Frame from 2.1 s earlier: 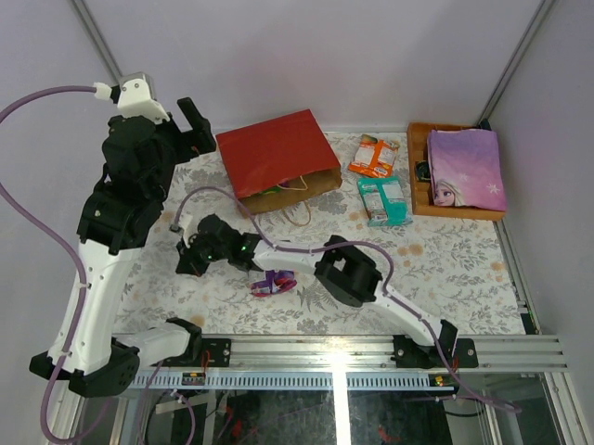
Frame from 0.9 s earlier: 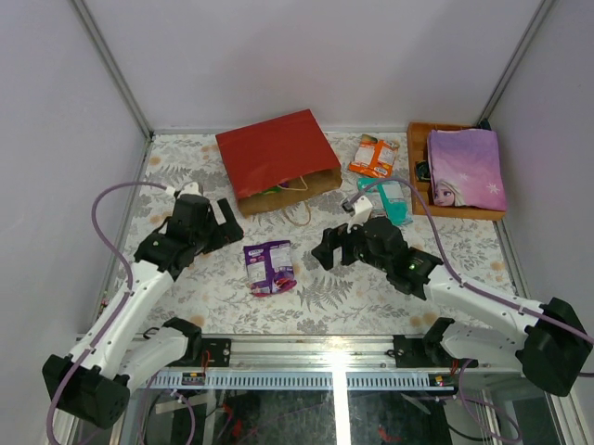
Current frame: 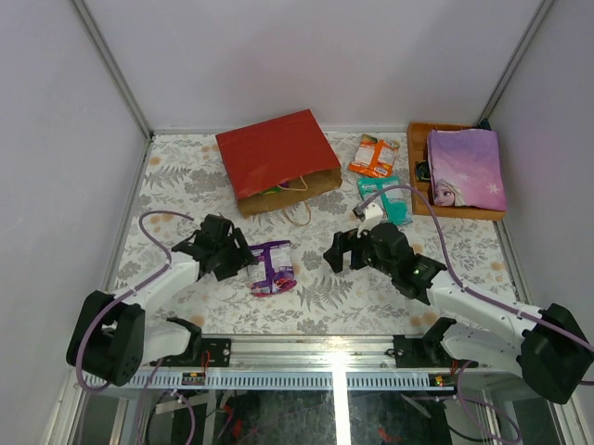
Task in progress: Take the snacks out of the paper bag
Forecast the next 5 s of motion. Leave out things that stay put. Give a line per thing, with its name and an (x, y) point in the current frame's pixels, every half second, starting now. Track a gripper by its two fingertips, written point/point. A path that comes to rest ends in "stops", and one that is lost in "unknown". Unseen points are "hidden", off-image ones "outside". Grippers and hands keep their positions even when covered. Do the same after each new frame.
purple and white snack pack: (270, 268) (273, 268) (269, 268) (239, 257) (218, 244) (213, 229) (207, 211) (201, 192) (194, 174) (184, 164) (184, 164)
robot's left gripper: (240, 272)/(257, 262) (253, 265)/(258, 262) (252, 261)/(252, 261) (215, 255)/(215, 255) (195, 246)/(195, 246) (190, 229)/(190, 229) (185, 214)/(185, 214) (173, 170)/(173, 170) (167, 163)/(167, 163) (148, 155)/(161, 139) (165, 150)/(190, 133)
robot's right gripper: (324, 254)/(349, 245) (329, 251)/(355, 243) (329, 252)/(354, 245) (327, 253)/(351, 246) (316, 250)/(339, 243) (312, 254)/(333, 248) (310, 252)/(331, 246) (306, 250)/(327, 245) (303, 249)/(324, 244) stops

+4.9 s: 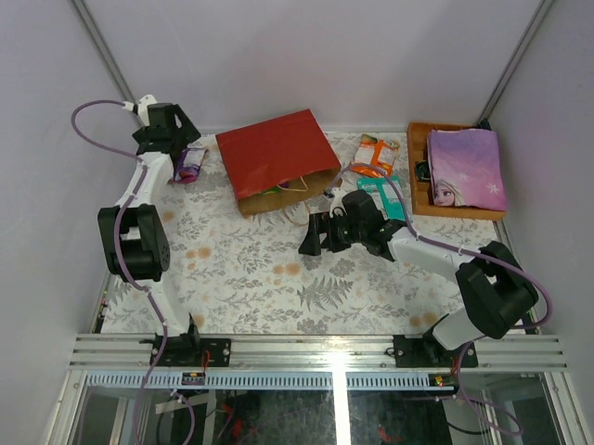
robot's left gripper: (161, 150)/(185, 132) (191, 170)/(213, 155) (189, 170)/(209, 154) (184, 159)/(204, 141) (169, 143)/(193, 124) (176, 157)/(199, 139) (179, 161)/(201, 143) stops
robot's right gripper: (299, 250)/(320, 246) (298, 251)/(319, 247) (298, 251)/(319, 247) (298, 252)/(319, 247) (285, 227)/(300, 232) (286, 202)/(291, 214) (279, 193)/(282, 205) (273, 187)/(275, 198) (272, 191)/(272, 194) (270, 183)/(272, 194) (271, 180)/(274, 195)

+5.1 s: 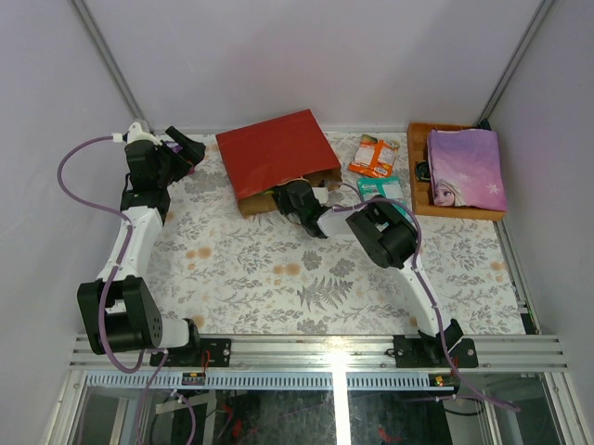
green snack pack: (267, 178) (265, 181) (261, 184) hidden (256, 259) (254, 259) (216, 263) (187, 268) (200, 275) (199, 275) (195, 270)
robot's left gripper: (181, 161)/(202, 143) (181, 161)/(202, 143) (181, 161)/(202, 144) (181, 161)/(202, 144) (180, 162)/(202, 144) (183, 162)/(203, 144) (147, 167)/(157, 141) (139, 172)/(154, 146) (181, 243)/(197, 217) (189, 282)/(201, 252) (188, 283)/(201, 254)
robot's right gripper: (272, 184)/(274, 194) (271, 188)/(272, 190) (276, 193)/(276, 193) (276, 181)/(276, 181) (264, 225)/(264, 225) (273, 249)/(273, 249) (222, 226)/(222, 226) (192, 241)/(202, 236) (256, 255)/(277, 242) (285, 270)/(308, 257) (289, 270)/(312, 257)

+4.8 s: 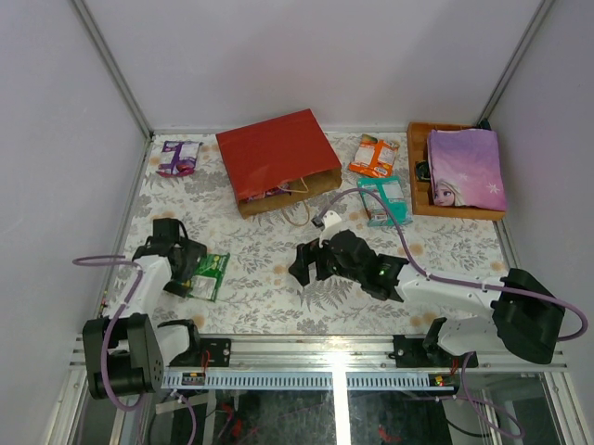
green snack pack: (198, 274) (189, 262) (177, 240) (175, 209) (179, 195) stops
robot's left gripper: (191, 286)/(204, 257) (184, 274)/(195, 247) (174, 255)/(182, 228) (169, 222)/(174, 197) (167, 203)/(173, 178) (162, 163)/(176, 135) (201, 170)/(225, 154) (194, 156)/(221, 145) (193, 155)/(221, 145) stops
robot's right gripper: (289, 269)/(312, 257) (289, 273)/(312, 260) (281, 268)/(303, 254) (284, 266)/(306, 252) (285, 267)/(306, 252) (288, 271)/(309, 253) (296, 252)/(320, 245) (292, 219)/(305, 227) (274, 191)/(280, 203) (279, 181)/(282, 195) (278, 183)/(279, 189)

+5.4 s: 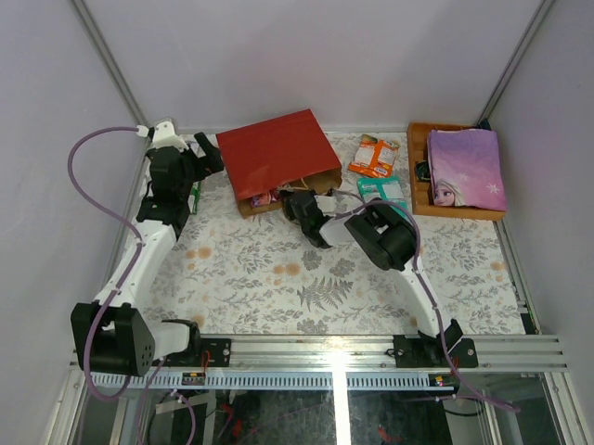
purple Fox's berries candy pack: (269, 190) (291, 233) (274, 271) (235, 286) (199, 268) (173, 253) (169, 248) (167, 244) (164, 244) (159, 245) (157, 245)
robot's left gripper: (188, 158)/(218, 148) (179, 161)/(209, 149) (183, 159)/(212, 146) (180, 154)/(209, 140) (179, 149)/(209, 135) (184, 151)/(213, 139) (189, 152)/(218, 140) stops
robot's right gripper: (283, 192)/(283, 192) (316, 238)/(316, 238) (299, 261)/(299, 262) (247, 278)/(247, 278) (212, 255)/(212, 255) (185, 242)/(185, 242) (174, 235)/(176, 235) (182, 236)/(207, 236) (196, 245)/(201, 245) (170, 249)/(173, 249) (201, 250)/(213, 249)

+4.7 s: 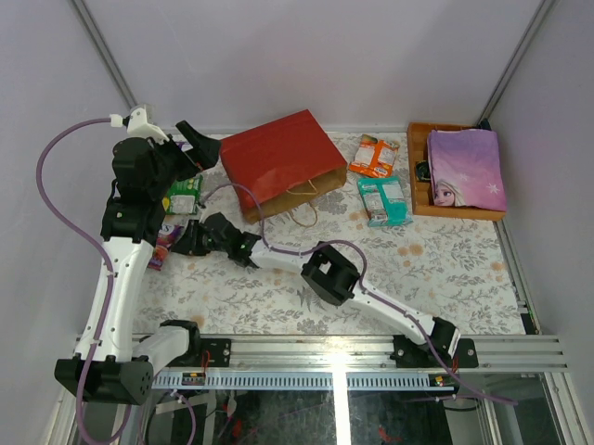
purple Fox's berries candy pack: hidden hidden hidden hidden hidden hidden (303, 192) (338, 245) (368, 273) (364, 272) (360, 272)
robot's right gripper: (170, 248)/(175, 248) (236, 258)/(252, 255) (297, 218)/(302, 225) (310, 184)/(312, 194) (308, 171)/(310, 182) (305, 175)/(305, 175) (315, 190)/(315, 190) (351, 252)/(369, 268) (370, 237)/(398, 252) (363, 264)/(372, 268) (372, 263)/(380, 270)

